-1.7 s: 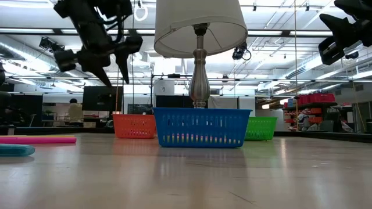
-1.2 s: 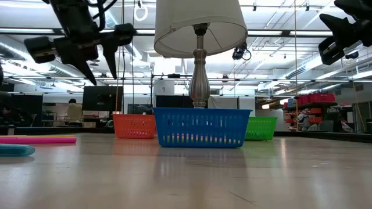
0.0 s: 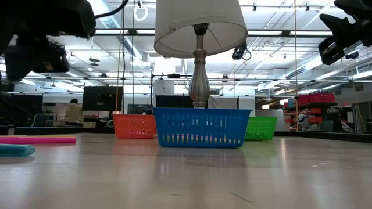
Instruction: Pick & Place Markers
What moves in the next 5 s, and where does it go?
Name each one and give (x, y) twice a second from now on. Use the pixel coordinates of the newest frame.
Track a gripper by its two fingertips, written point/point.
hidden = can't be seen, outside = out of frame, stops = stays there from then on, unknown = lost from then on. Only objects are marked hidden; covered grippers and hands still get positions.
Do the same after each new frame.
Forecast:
teal marker: (15, 150) (15, 150) (17, 149) (20, 149) (28, 135) (57, 121) (87, 116) (124, 98) (136, 94) (135, 107) (132, 114)
robot's left gripper: (13, 80)/outside (11, 117)/outside (9, 149)/outside (7, 158)/outside outside (56, 124)/(50, 124) (91, 120)/(86, 120) (129, 96)/(125, 98) (140, 92)/(138, 94) (139, 102)/(137, 104) (136, 118)/(133, 120)

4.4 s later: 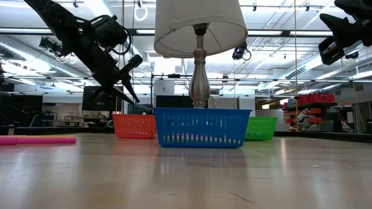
teal marker: (136, 105) (132, 113) (130, 119) hidden hidden hidden hidden hidden hidden hidden hidden
robot's left gripper: (138, 103)/(136, 105) (137, 115)/(134, 117) (137, 119)/(131, 122) (144, 111)/(135, 118) (141, 90)/(137, 97) (127, 79)/(128, 86) (129, 70)/(131, 75) (83, 83)/(86, 80) (54, 77)/(58, 69) (38, 97)/(41, 92) (44, 118)/(47, 117)

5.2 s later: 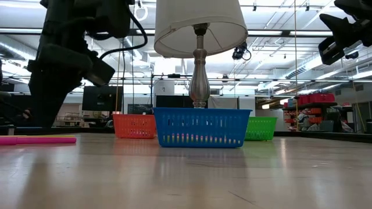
pink marker: (36, 140) (36, 140) (35, 141) (35, 123) (31, 66) (46, 50) (104, 68) (171, 84) (197, 96) (199, 113) (195, 138)
robot's left gripper: (45, 127)/(47, 127) (45, 145)/(48, 147) (42, 147)/(41, 148) (49, 128)/(49, 128) (43, 71)/(41, 69) (63, 53)/(61, 51) (129, 69)/(129, 67) (191, 82)/(191, 81) (219, 91)/(219, 90) stops

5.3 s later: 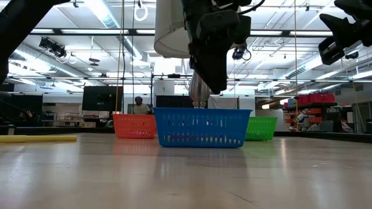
robot's left gripper: (217, 93)/(222, 89) (201, 90)/(207, 84) (192, 81)/(196, 73) (137, 89)/(137, 81) (98, 107)/(98, 102) (76, 113)/(76, 109) (58, 120)/(58, 116) (53, 131)/(53, 128) (46, 142)/(45, 143) (43, 143)/(43, 143) (43, 140)/(43, 140)

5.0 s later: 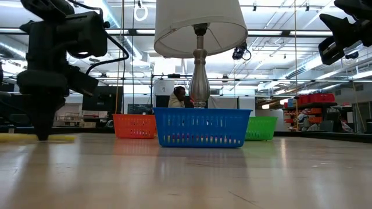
yellow marker: (35, 138) (44, 102) (38, 72) (85, 81) (170, 81) (194, 96) (199, 106) (205, 129) (206, 139) stops
robot's left gripper: (43, 140)/(43, 140) (61, 106)/(61, 105) (50, 76)/(48, 75) (103, 82)/(102, 82) (182, 81)/(182, 81) (204, 94)/(205, 95) (210, 104)/(211, 105) (211, 117)/(215, 123) (209, 110)/(214, 116) (196, 98)/(194, 105) (197, 77)/(194, 82)

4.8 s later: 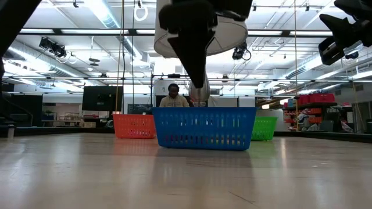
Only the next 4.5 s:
robot's left gripper: (199, 82)/(197, 87) (164, 69)/(156, 70) (118, 73)/(105, 68) (115, 48)/(111, 35) (103, 67)/(101, 55) (101, 74)/(100, 63) (101, 61)/(98, 50) (100, 62)/(97, 48) stops

